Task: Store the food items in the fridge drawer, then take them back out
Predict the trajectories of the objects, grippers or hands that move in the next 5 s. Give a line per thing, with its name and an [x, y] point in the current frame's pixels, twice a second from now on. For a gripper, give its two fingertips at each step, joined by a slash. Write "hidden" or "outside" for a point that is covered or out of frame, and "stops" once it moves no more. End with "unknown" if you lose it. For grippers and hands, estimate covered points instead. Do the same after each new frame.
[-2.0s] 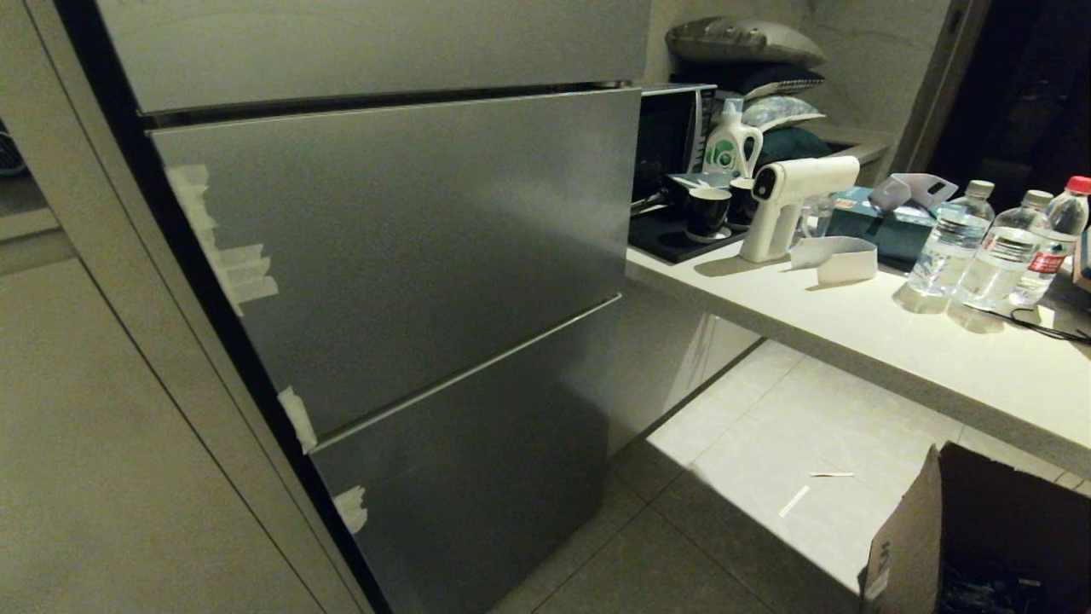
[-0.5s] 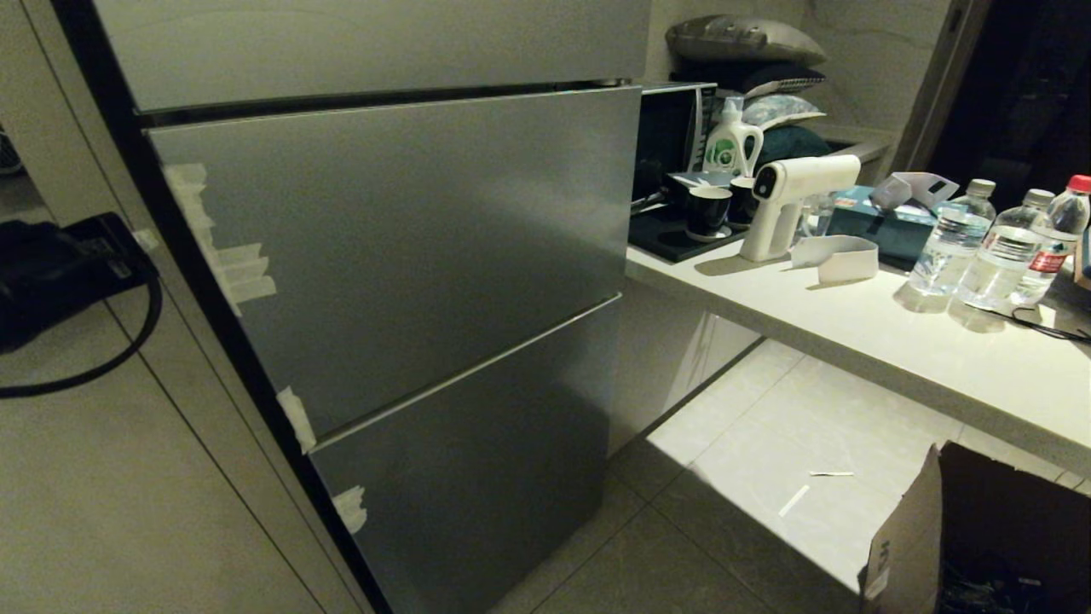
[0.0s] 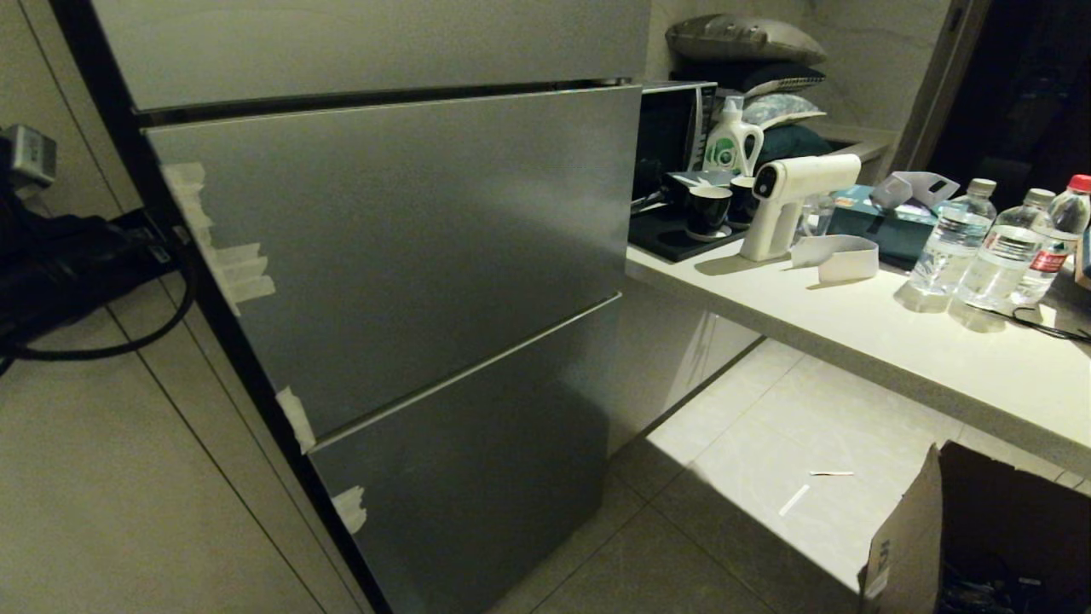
silver fridge door: [421, 244] [421, 244] [423, 245] [425, 247] [427, 253] [441, 265] [531, 292] [741, 317] [830, 287] [835, 268] [835, 264]
robot's left gripper: [182, 229]/[185, 228] [212, 235]/[215, 234] [216, 245]/[218, 244] [220, 252]/[223, 251] [226, 266]/[229, 265] [261, 286]/[263, 285] [323, 324]/[326, 324] [292, 319]/[295, 319] outside outside outside

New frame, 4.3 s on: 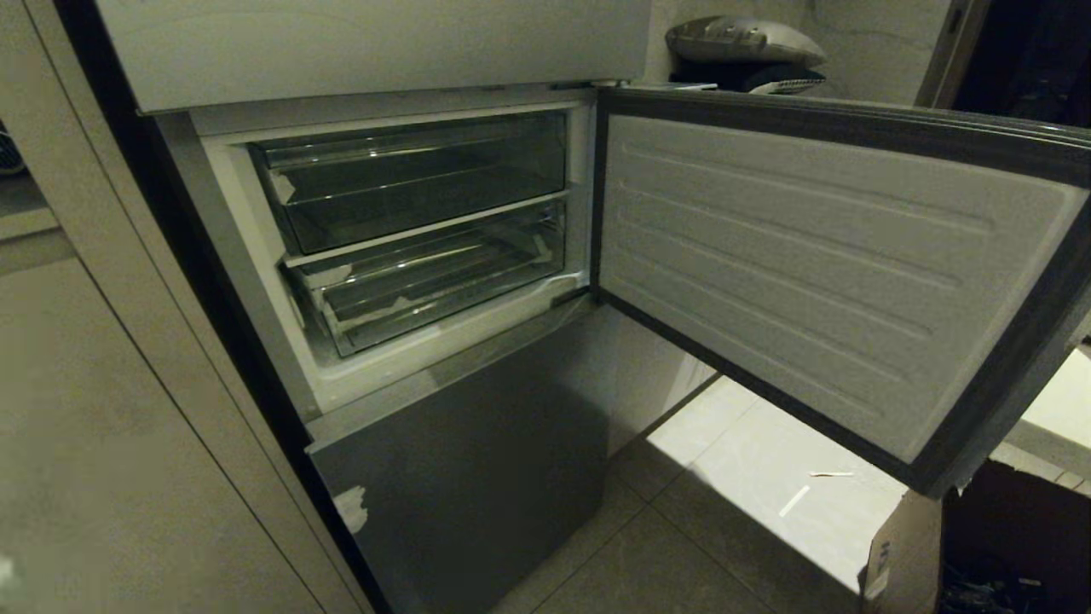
silver fridge door: [835, 269] [835, 266] [835, 262] [835, 259] [901, 272] [1006, 291] hidden hidden hidden hidden hidden
clear plastic fridge drawer: [431, 275] [431, 275] [431, 275] [431, 275] [498, 269] [612, 264] [748, 277] [868, 293] [924, 300] stops
robot's right gripper: outside outside outside outside outside outside outside outside outside [958, 405]/[1027, 392] [826, 323]/[894, 317]

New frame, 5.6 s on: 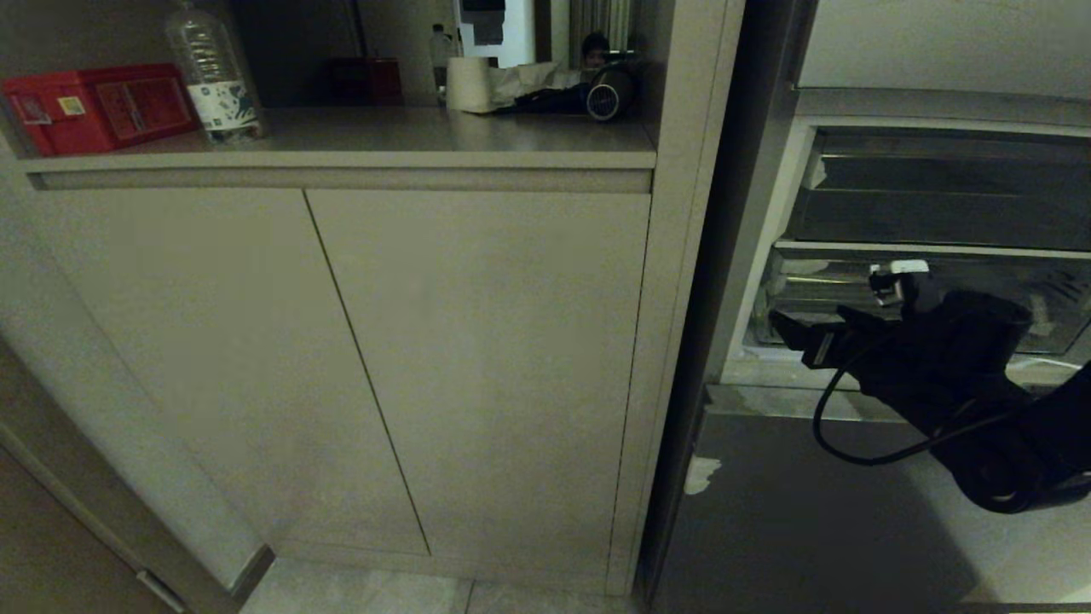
clear plastic fridge drawer: [924, 300] [924, 300] [924, 300] [924, 300] [924, 300] [924, 300] [925, 300] [937, 310] [955, 326] stops
robot's right gripper: [772, 313]/[839, 309] [766, 306]/[834, 303] [764, 298]/[832, 295] [763, 290]/[831, 287] [762, 289]/[828, 287] [762, 284]/[782, 284] [769, 286]/[771, 286] [783, 303]/[785, 303] [802, 335]/[828, 333] [834, 395]/[902, 389] [937, 293]/[954, 293]

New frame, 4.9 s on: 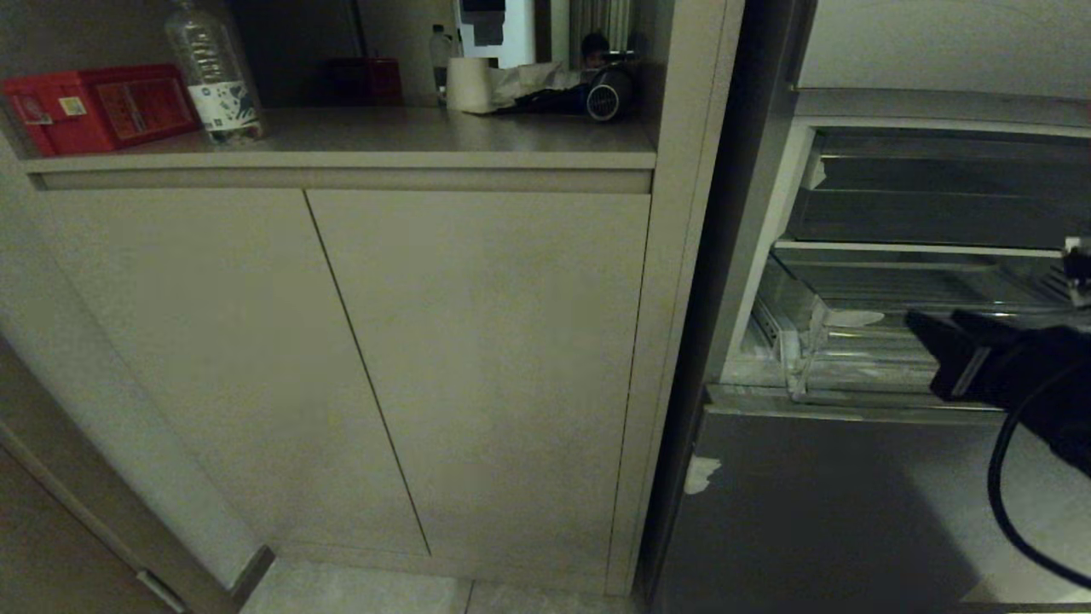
clear plastic fridge drawer: [956, 327] [956, 327] [956, 327] [956, 327] [970, 343] [980, 355] [980, 355] [982, 356] [989, 365] [997, 374] [999, 376]
robot's right gripper: [918, 310]/[957, 311] [938, 256]/[941, 256] [900, 277]/[902, 277] [888, 293]/[890, 293] [914, 329]/[916, 329] [965, 331]/[968, 331] [1008, 337]/[1011, 338] [992, 331]/[995, 331] [999, 358]/[1002, 358] [1036, 381]/[1038, 381] [1062, 382]/[1065, 383]

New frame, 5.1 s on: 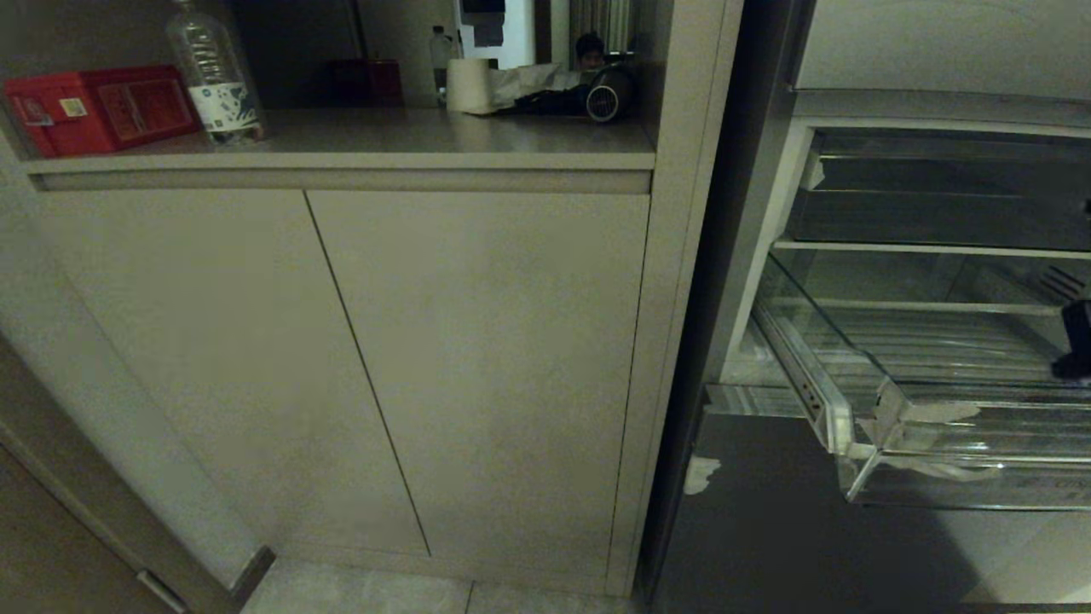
silver fridge door: hidden hidden hidden hidden hidden hidden hidden hidden [1054, 295] [966, 284] [858, 264]
clear plastic fridge drawer: [999, 375] [999, 375] [999, 375] [999, 375] [999, 375] [999, 375] [999, 375] [944, 367] [774, 343] [622, 331] [518, 335]
robot's right gripper: [1054, 368]/[1057, 368] outside outside outside outside outside outside outside outside stops

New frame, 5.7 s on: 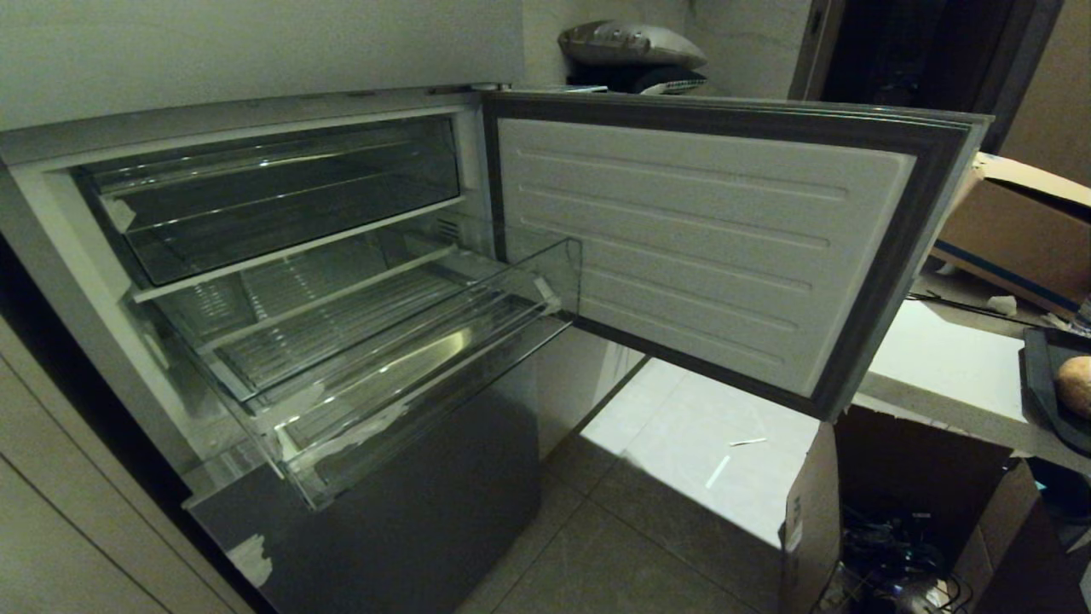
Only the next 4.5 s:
robot's right gripper: outside outside outside outside [1088, 351]/outside [1080, 353]/outside [1068, 349]/outside [1046, 350]/outside [1034, 353]/outside [1033, 356]/outside

